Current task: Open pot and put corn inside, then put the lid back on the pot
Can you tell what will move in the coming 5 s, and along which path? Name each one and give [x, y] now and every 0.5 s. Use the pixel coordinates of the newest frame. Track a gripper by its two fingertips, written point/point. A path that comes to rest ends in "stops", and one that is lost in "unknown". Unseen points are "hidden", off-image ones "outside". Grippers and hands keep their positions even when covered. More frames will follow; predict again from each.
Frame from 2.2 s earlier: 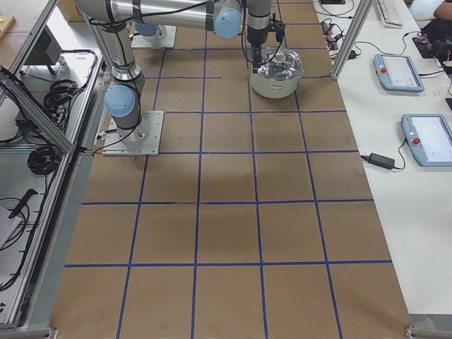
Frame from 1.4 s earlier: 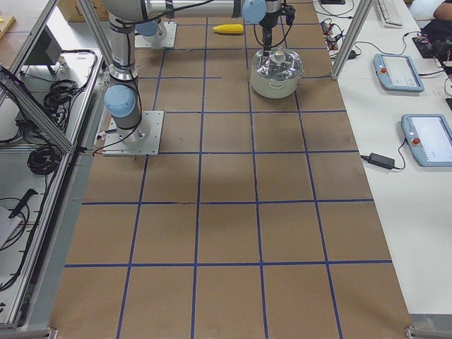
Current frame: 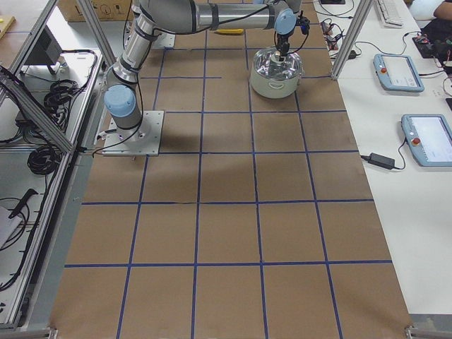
glass pot lid: [278, 63] [277, 62] [276, 61] [273, 57] [264, 59] [254, 64] [254, 70] [256, 72] [257, 72] [258, 72] [259, 76]
robot's left gripper: outside outside outside outside outside [239, 3]/[239, 10] [236, 21]/[236, 28] [233, 25]/[232, 33] [234, 26]/[234, 30] [248, 20]/[248, 23] [270, 19]/[271, 21]
robot's right gripper: [278, 49]/[281, 61] [277, 52]/[279, 61] [276, 52]/[278, 59] [273, 45]/[274, 51] [263, 46]/[265, 53] [254, 51]/[255, 58] [255, 59]/[256, 67] [256, 62]/[257, 69] stops

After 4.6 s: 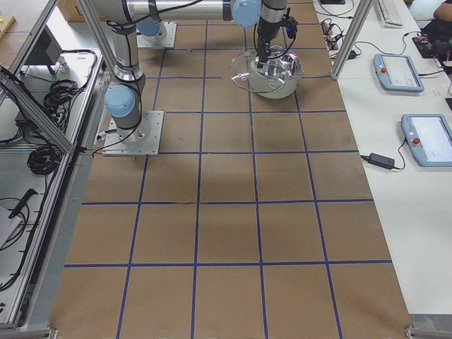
glass pot lid: [258, 71] [259, 77] [259, 82] [259, 83] [259, 81] [260, 79] [266, 68] [271, 58] [275, 57] [277, 61] [278, 63]
yellow corn cob: hidden hidden [288, 41] [283, 57] [279, 65] [276, 71] stops
robot's left gripper: [252, 19]/[252, 21] [275, 21]/[275, 24] [289, 40]/[289, 42] [284, 57]/[284, 60] [279, 55]/[280, 64] [279, 41]/[281, 51] [273, 7]/[275, 16] outside outside outside outside
robot's right gripper: [259, 60]/[260, 68] [258, 64]/[260, 71] [259, 70]/[261, 78] [260, 71]/[261, 79] [260, 70]/[261, 78] [260, 67]/[262, 75] [264, 53]/[266, 60] [271, 41]/[274, 47] [274, 48]/[278, 54] [277, 51]/[280, 57] [277, 52]/[281, 58]

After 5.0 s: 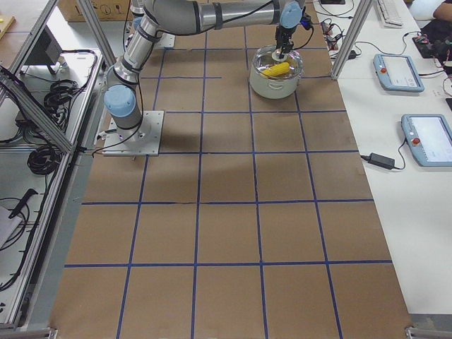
robot's right gripper: [277, 52]/[281, 58] [277, 52]/[280, 58] [277, 52]/[280, 58] [277, 52]/[280, 59] [277, 53]/[281, 59] [280, 52]/[284, 59] [281, 47]/[286, 56] [276, 49]/[281, 59] [263, 56]/[267, 71] [257, 53]/[261, 68] [253, 49]/[257, 63]

